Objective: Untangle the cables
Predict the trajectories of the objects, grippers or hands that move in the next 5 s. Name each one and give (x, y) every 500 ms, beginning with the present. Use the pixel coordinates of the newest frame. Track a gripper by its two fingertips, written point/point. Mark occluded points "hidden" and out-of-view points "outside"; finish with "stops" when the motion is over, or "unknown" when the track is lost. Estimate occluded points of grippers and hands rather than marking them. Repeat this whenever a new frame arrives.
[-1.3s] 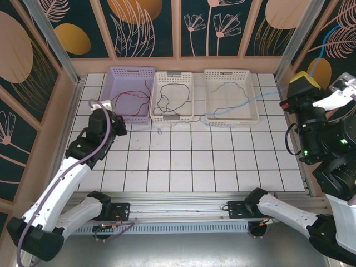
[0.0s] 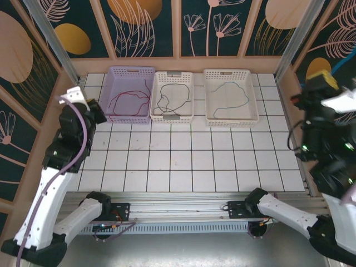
blue cable: (333, 71) (294, 39) (256, 53) (227, 91) (227, 104) (228, 109) stops
thin black cable: hidden (120, 75) (132, 81) (152, 88) (162, 88) (168, 95) (174, 98) stops
robot's left gripper: (91, 101)/(91, 101) (111, 57)/(111, 57) (129, 50)/(129, 50) (137, 50)/(137, 50) (159, 45)/(159, 45) (171, 61)/(171, 61) (176, 69)/(176, 69) (163, 83)/(180, 81) (120, 90)/(142, 87) (99, 127)/(119, 122) (87, 132)/(106, 124)
robot's right gripper: (320, 71)/(320, 71) (270, 48)/(270, 48) (258, 47)/(258, 47) (246, 66)/(246, 66) (235, 90)/(235, 90) (231, 99)/(235, 100) (230, 91)/(239, 95) (236, 87)/(254, 95) (242, 115)/(261, 120) (240, 126)/(258, 129) (241, 121)/(259, 124)

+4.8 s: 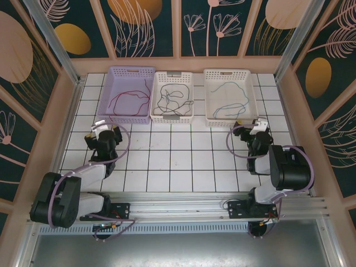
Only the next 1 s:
robot's left gripper: (92, 134)/(111, 128) (89, 127)/(108, 120) (93, 123)/(113, 119)

